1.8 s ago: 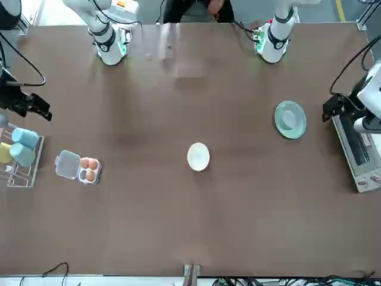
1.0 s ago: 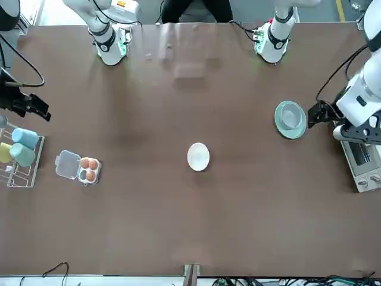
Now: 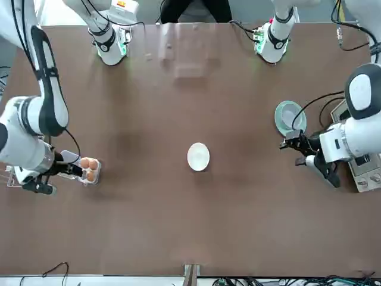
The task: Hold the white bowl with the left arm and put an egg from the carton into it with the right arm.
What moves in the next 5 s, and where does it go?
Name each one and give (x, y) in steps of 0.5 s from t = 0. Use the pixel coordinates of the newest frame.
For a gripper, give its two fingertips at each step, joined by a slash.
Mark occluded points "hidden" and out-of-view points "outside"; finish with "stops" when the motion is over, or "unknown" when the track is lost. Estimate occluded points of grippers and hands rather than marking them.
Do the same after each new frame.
left gripper: (82, 177)/(83, 171) (90, 176)/(92, 170) (95, 177)/(96, 171) (97, 177)/(98, 172) (98, 178)/(99, 172) (97, 178)/(98, 172) (97, 178)/(99, 172) (97, 178)/(98, 172) (96, 178)/(97, 172) (95, 179)/(96, 173) (92, 179)/(93, 173)
right gripper: (280, 147)/(296, 163) (255, 154)/(266, 176) (240, 157)/(246, 182) (227, 160)/(229, 185) (218, 157)/(218, 181) (214, 151)/(212, 173) (212, 151)/(209, 173) (209, 151)/(207, 173) (208, 151)/(205, 172) (206, 149)/(204, 171) (205, 148)/(202, 171)

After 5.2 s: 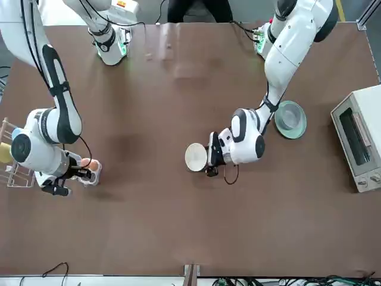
brown egg: (86, 176) (118, 173) (149, 171) (176, 167) (184, 161) (194, 159) (198, 162) stops
left gripper: (90, 179)/(92, 173) (120, 176)/(123, 170) (151, 173)/(154, 168) (177, 170)/(180, 164) (186, 163)/(189, 158) (191, 159)/(194, 155) (173, 162)/(175, 157) (142, 167)/(144, 162) (105, 162)/(106, 156) (69, 143)/(70, 137) (56, 127)/(58, 121)
right gripper: (204, 148)/(201, 170) (204, 148)/(201, 170) (204, 147)/(201, 170) (204, 147)/(201, 170) (204, 147)/(201, 170) (204, 147)/(201, 170) (209, 147)/(207, 170) (219, 147)/(216, 171) (246, 150)/(245, 175) (279, 154)/(285, 181) (293, 146)/(306, 168)

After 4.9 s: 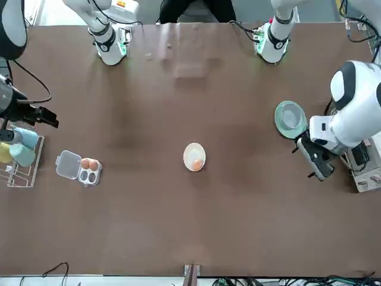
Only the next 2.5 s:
left gripper: (57, 127)/(59, 122) (52, 123)/(54, 117) (50, 124)/(53, 118) (50, 124)/(51, 118) (48, 124)/(50, 118) (46, 123)/(48, 117)
right gripper: (292, 152)/(308, 177) (296, 125)/(297, 132) (307, 119)/(308, 125) (315, 117)/(317, 123) stops

